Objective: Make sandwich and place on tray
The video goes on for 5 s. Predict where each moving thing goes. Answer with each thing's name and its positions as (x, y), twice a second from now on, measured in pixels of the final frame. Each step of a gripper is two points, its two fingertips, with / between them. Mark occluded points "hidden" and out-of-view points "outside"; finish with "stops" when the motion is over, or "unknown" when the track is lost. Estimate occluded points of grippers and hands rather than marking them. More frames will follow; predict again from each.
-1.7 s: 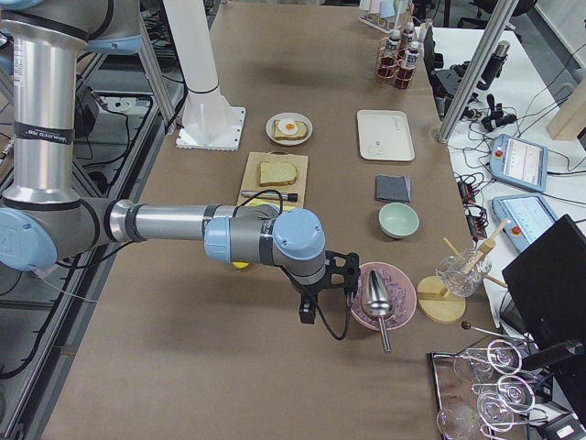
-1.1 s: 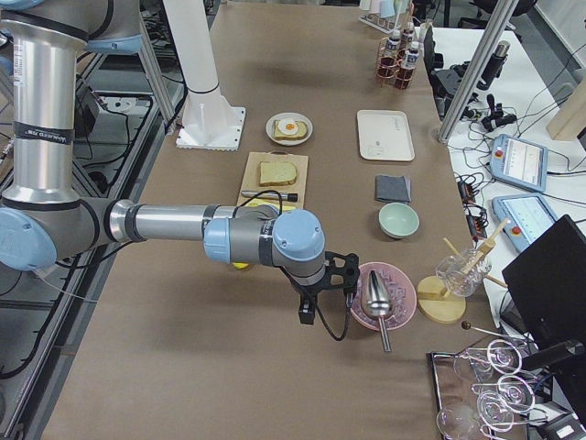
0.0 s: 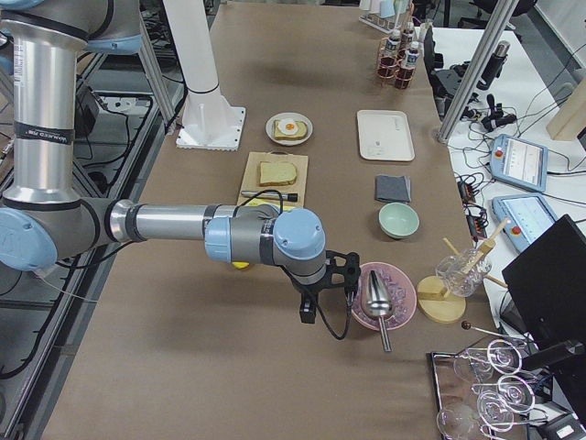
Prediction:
robot's left gripper: outside outside outside outside outside outside outside outside outside (339, 8)/(334, 12) (338, 23)/(335, 25)
robot's right gripper: (316, 278)/(312, 314) (317, 278)/(313, 313) (318, 276)/(314, 311) (317, 275)/(313, 310) (317, 275)/(313, 310) (317, 274)/(314, 310) (320, 270)/(317, 305) (336, 246)/(337, 278) (349, 201)/(355, 228) (339, 167)/(344, 193) (325, 152)/(325, 174)

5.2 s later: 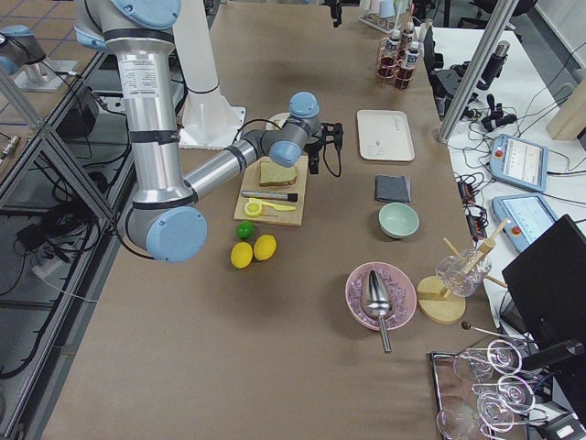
plain bread slice: (278, 173) (278, 173) (278, 173) (278, 173) (278, 173) (278, 173) (279, 171) (280, 168) (282, 161) (286, 145) (287, 135)
robot's right gripper: (315, 151)/(315, 172) (295, 151)/(294, 171) (286, 159)/(285, 179) (283, 167)/(282, 181) (279, 169)/(278, 183) (279, 171)/(277, 185) (279, 175)/(278, 187) (281, 178)/(280, 183) (283, 170)/(283, 171) (287, 153)/(286, 154) (292, 129)/(292, 129)

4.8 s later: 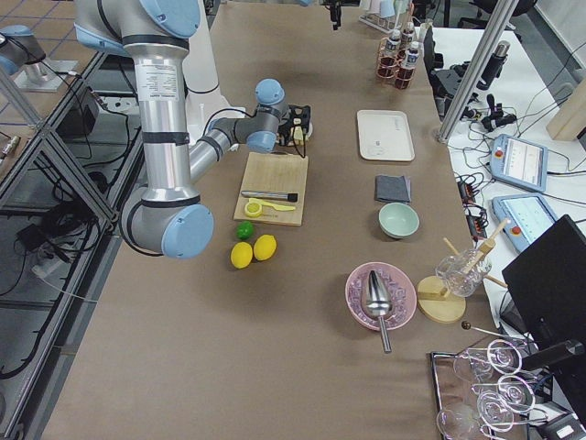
plain bread slice: (287, 137) (287, 132) (287, 128) stops
robot's left gripper: (337, 27)/(334, 31) (337, 27)/(334, 31) (337, 27)/(334, 31) (338, 27)/(334, 31) (338, 28)/(335, 31) (338, 28)/(335, 31) (339, 27)/(336, 31) (336, 38)/(334, 40) (328, 57)/(327, 58) (311, 77)/(309, 79) (294, 99)/(292, 100)
robot's right gripper: (289, 139)/(289, 140) (292, 121)/(292, 121) (289, 123)/(289, 124) (289, 124)/(288, 125) (288, 126)/(288, 127) (289, 123)/(288, 131) (294, 108)/(291, 129) (309, 111)/(304, 133) (320, 126)/(316, 149) (324, 140)/(321, 163) (326, 143)/(323, 167)

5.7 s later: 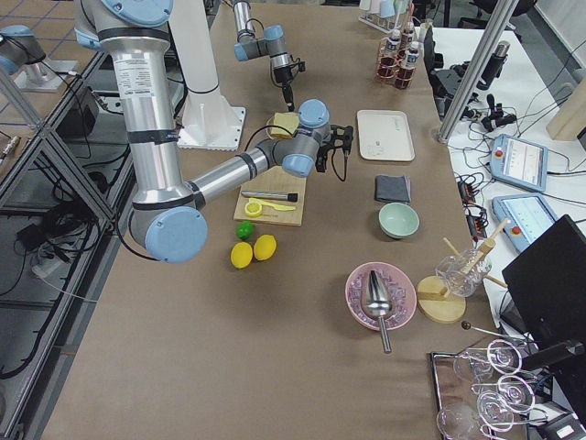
plain bread slice: (288, 125) (288, 125) (294, 121) (302, 117) (316, 112) (346, 108) (362, 114) (378, 120) (389, 124) stops
round white plate: (289, 129) (289, 129) (293, 126) (299, 123) (312, 118) (343, 114) (358, 120) (374, 127) (384, 131) stops
bread slice with fried egg: (290, 129) (290, 129) (295, 126) (300, 123) (314, 119) (344, 115) (359, 121) (374, 128) (384, 132) stops
robot's left gripper: (292, 110)/(291, 112) (292, 113)/(291, 115) (293, 116)/(293, 116) (295, 114)/(295, 114) (312, 105)/(312, 105) (335, 102)/(335, 102) (357, 109)/(357, 109) (370, 114)/(371, 114) (370, 120)/(370, 120) (368, 120)/(370, 121) (368, 107)/(378, 111)

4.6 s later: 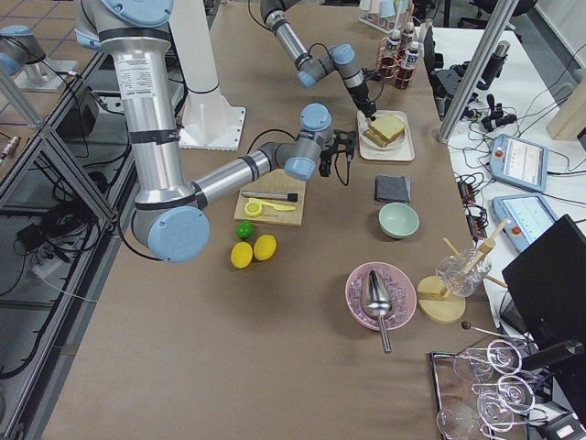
robot's left gripper: (368, 118)/(372, 120) (368, 104)/(378, 107) (360, 76)/(367, 82) (359, 30)/(361, 39) outside/(359, 3) outside outside outside outside outside outside
robot's right gripper: (332, 150)/(328, 173) (332, 150)/(328, 173) (335, 154)/(331, 177) (344, 179)/(343, 202) (345, 227)/(351, 251) (327, 267)/(331, 298) (309, 293)/(308, 328) (305, 297)/(302, 333) stops

